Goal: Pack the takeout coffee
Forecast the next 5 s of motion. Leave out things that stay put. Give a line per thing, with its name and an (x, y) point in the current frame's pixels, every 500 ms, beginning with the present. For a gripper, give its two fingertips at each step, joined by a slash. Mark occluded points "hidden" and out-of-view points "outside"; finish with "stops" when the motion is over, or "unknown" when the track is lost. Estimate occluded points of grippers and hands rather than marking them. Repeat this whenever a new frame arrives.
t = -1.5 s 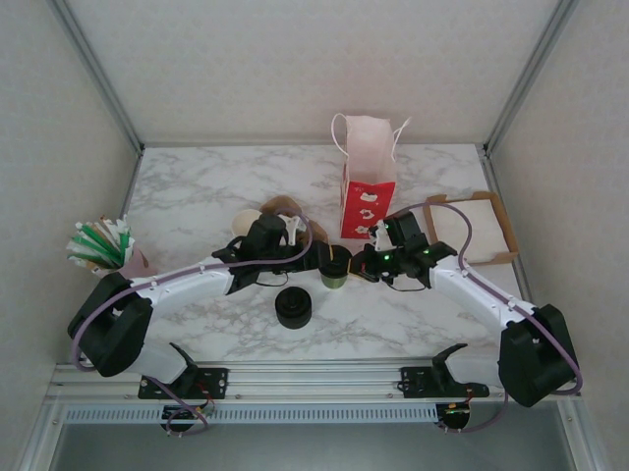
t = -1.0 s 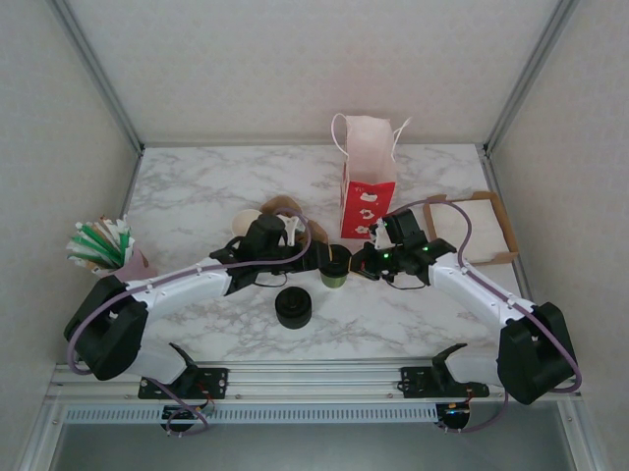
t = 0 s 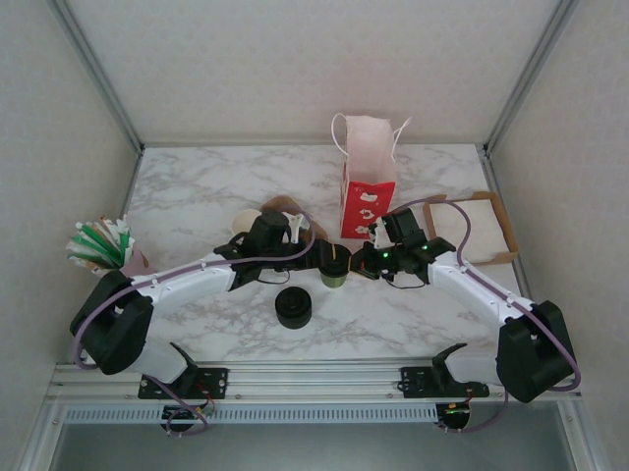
red patterned paper bag: (368, 176) (368, 176) (368, 176) (368, 176) (368, 176) (368, 176) (372, 181) (377, 187) (392, 210) (405, 228) (410, 233)
robot's left gripper: (318, 256)/(334, 253) (317, 257)/(334, 254) (309, 234)/(332, 231) (270, 200)/(299, 194) (255, 188)/(284, 178) (254, 187)/(281, 174) (259, 191)/(284, 178) (268, 195)/(290, 183) (285, 200)/(307, 193) stops
robot's right gripper: (349, 269)/(349, 269) (351, 269)/(352, 269) (352, 257)/(369, 263) (366, 235)/(399, 239) (360, 183)/(389, 184) (348, 168)/(362, 167) (348, 172)/(356, 172) (361, 173)/(361, 173) (389, 210)/(389, 209) (408, 236)/(409, 236) (402, 238)/(417, 235)

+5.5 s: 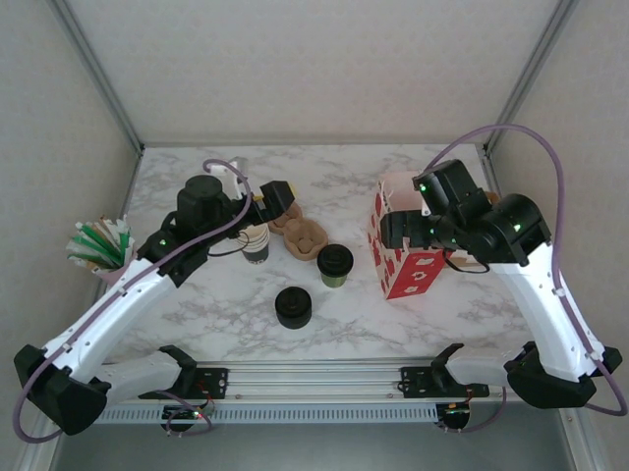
robot's left gripper: (266, 198)/(291, 188) (230, 185)/(259, 172) (219, 196)/(244, 180) (213, 197)/(236, 179) (214, 206)/(232, 184) (237, 207)/(251, 185) (252, 214)/(267, 192) (262, 211)/(278, 191) (259, 203)/(274, 183) (253, 204)/(268, 184) (252, 204)/(267, 184)
robot's right gripper: (391, 229)/(436, 227) (323, 206)/(363, 200) (298, 211)/(336, 202) (291, 205)/(324, 195) (289, 217)/(312, 207) (290, 216)/(312, 208) (296, 215)/(317, 208) (296, 217)/(317, 209) (295, 220)/(312, 214) (292, 226)/(309, 219) (291, 227)/(307, 220)

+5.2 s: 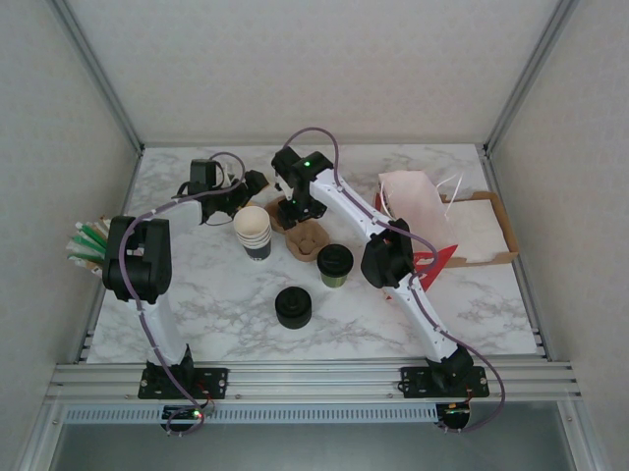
brown pulp cup carrier: (296, 227) (296, 227) (296, 227) (297, 227) (298, 227) (304, 223) (303, 217) (301, 202) (296, 181) (297, 158) (355, 153)
robot's left gripper: (252, 204)/(267, 185) (252, 204)/(267, 185) (252, 204)/(267, 185) (250, 205)/(266, 185) (252, 206)/(267, 186) (254, 203)/(268, 183) (262, 199)/(275, 180) (251, 180)/(265, 161) (228, 156)/(243, 137) (224, 155)/(240, 137) (275, 158)/(293, 145)
robot's right gripper: (290, 225)/(306, 218) (290, 227)/(305, 220) (290, 226)/(304, 220) (293, 226)/(303, 221) (293, 225)/(301, 222) (301, 220)/(308, 217) (299, 216)/(306, 213) (298, 202)/(305, 200) (291, 181)/(299, 180) (295, 159)/(303, 158) (350, 155)/(359, 153)

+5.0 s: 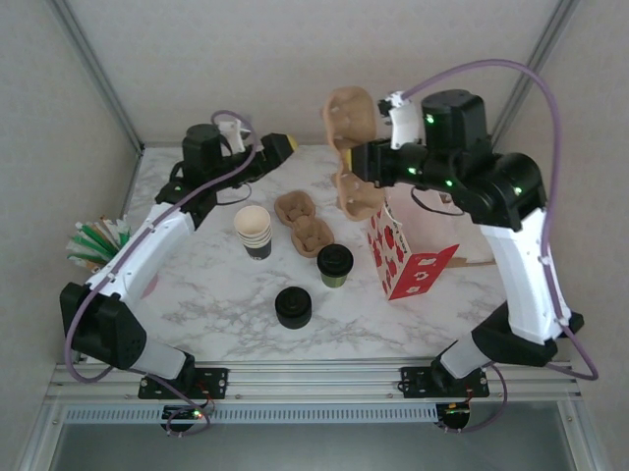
brown pulp cup carrier: (355, 153) (394, 165) (433, 177) (422, 179) (415, 184) (412, 192) (417, 202) (416, 210) (415, 215) (414, 218) (415, 223)
robot's left gripper: (276, 158)/(294, 145) (349, 184)/(367, 180) (380, 199)/(390, 198) (383, 206)/(383, 206) (373, 206)/(373, 206) stops
robot's right gripper: (352, 155)/(361, 153) (421, 175)/(432, 174) (430, 177)/(442, 177) (417, 176)/(427, 177) (404, 180)/(412, 181) (403, 192)/(411, 193) (413, 201)/(421, 202) (411, 208)/(420, 209) (410, 214)/(419, 214) (408, 217)/(417, 216) (407, 225)/(416, 224)

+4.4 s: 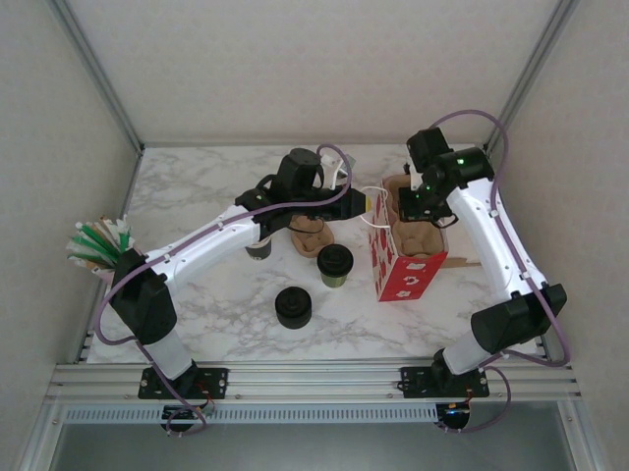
red patterned paper bag: (409, 236) (410, 237) (411, 238) (410, 238) (406, 235) (402, 232) (399, 230) (395, 228) (394, 227) (393, 225) (388, 217)
brown pulp cup carrier: (414, 217) (415, 222) (416, 227) (414, 228) (409, 226) (403, 228) (399, 231) (395, 234) (392, 238) (391, 238) (386, 231)
robot's left gripper: (369, 205)/(369, 205) (369, 206)/(369, 206) (369, 206)/(369, 206) (369, 206)/(369, 206) (362, 202)/(362, 201) (349, 189)/(350, 189) (350, 188)/(350, 188) (350, 189)/(351, 189) (350, 189)/(351, 189) (349, 188)/(349, 188) (337, 174)/(338, 174)
robot's right gripper: (408, 217)/(417, 216) (408, 223)/(417, 223) (408, 230)/(416, 229) (408, 226)/(417, 225) (402, 233)/(411, 232) (392, 223)/(400, 222) (386, 228)/(393, 228) (385, 236)/(392, 235) (384, 245)/(392, 244) (383, 248)/(391, 247) (376, 233)/(383, 232)

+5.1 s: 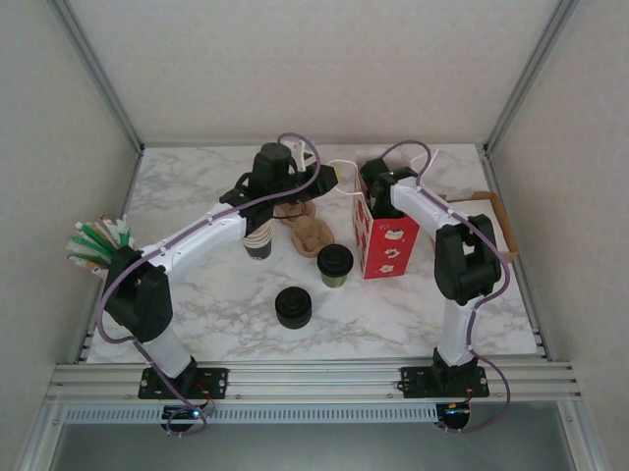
robot's left gripper: (338, 175)/(338, 175) (337, 175)/(344, 172) (336, 174)/(344, 170) (335, 177)/(344, 172) (334, 175)/(344, 170) (332, 172)/(343, 167) (328, 169)/(343, 162) (309, 157)/(330, 151) (290, 170)/(314, 167) (281, 189)/(304, 186) (272, 194)/(296, 183)
robot's right gripper: (376, 234)/(383, 234) (375, 239)/(383, 238) (375, 232)/(390, 231) (375, 227)/(394, 225) (375, 217)/(400, 215) (377, 203)/(405, 203) (380, 189)/(409, 190) (379, 179)/(418, 181) (376, 186)/(414, 187) (388, 222)/(425, 224) (402, 231)/(440, 237)

